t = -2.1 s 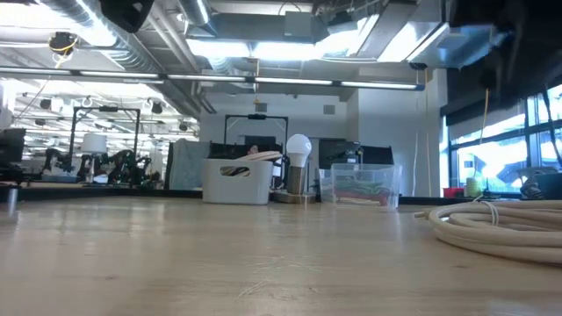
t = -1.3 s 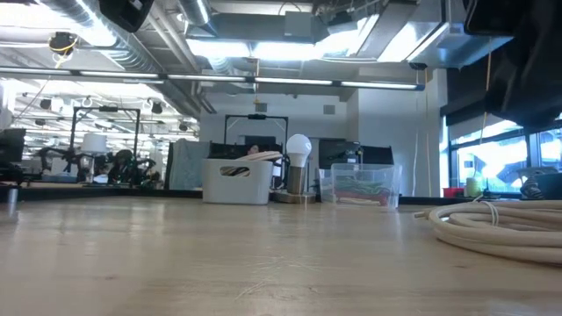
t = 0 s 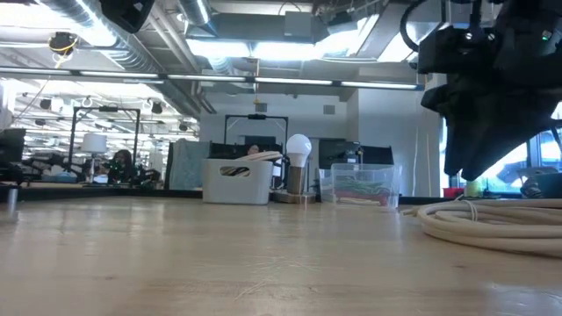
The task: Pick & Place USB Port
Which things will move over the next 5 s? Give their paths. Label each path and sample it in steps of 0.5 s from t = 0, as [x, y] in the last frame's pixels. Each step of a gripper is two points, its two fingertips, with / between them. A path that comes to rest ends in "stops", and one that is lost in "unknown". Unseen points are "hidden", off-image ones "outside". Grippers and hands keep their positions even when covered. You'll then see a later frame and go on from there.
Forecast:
coiled beige cable: [506, 226] [506, 226] [497, 193] [483, 143] hidden hidden hidden hidden hidden hidden hidden
robot's right gripper: [472, 179]/[455, 174] [479, 188]/[458, 183] [483, 233]/[469, 226] [363, 53]/[362, 53] outside outside outside outside outside outside outside

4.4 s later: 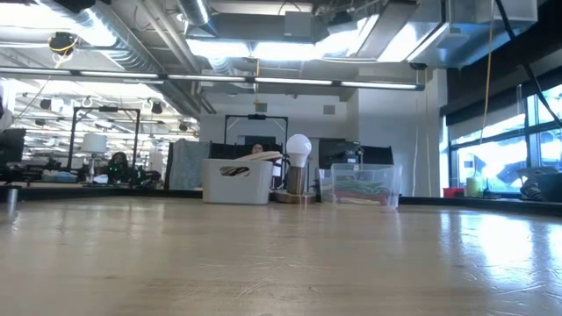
coiled beige cable: hidden hidden hidden [240, 131] [242, 128] [245, 143] [249, 160] stops
robot's left gripper: outside outside [259, 69]/[259, 68] [252, 138]/[252, 138] [252, 121]/[252, 121] [247, 157]/[247, 157] [252, 169]/[252, 169] [252, 164]/[253, 166] [254, 90]/[257, 88] outside outside
robot's right gripper: outside outside outside outside outside outside outside outside outside outside [323, 42]/[319, 45]

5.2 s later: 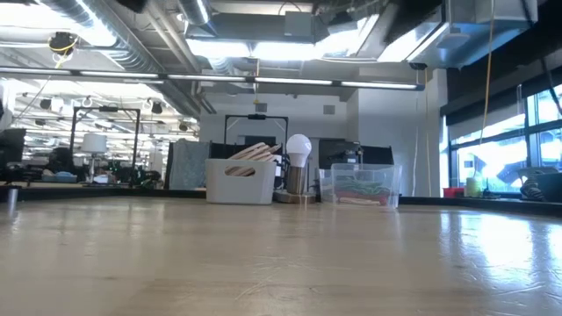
robot's left gripper: outside outside [101, 37]/[98, 34] [122, 37]/[122, 37] [133, 83]/[133, 83] [143, 94]/[143, 94] [144, 89]/[144, 89] [150, 100]/[150, 100] [159, 119]/[159, 119] [159, 119]/[159, 119] [155, 82]/[154, 82]
robot's right gripper: [389, 42]/[381, 49] [485, 36]/[478, 46] [493, 57]/[492, 58] [450, 45]/[450, 45] [434, 88]/[434, 88] [447, 87]/[447, 87] [450, 96]/[450, 96] [450, 94]/[450, 94] [443, 96]/[441, 96] [441, 96]/[440, 96] [446, 67]/[445, 68]

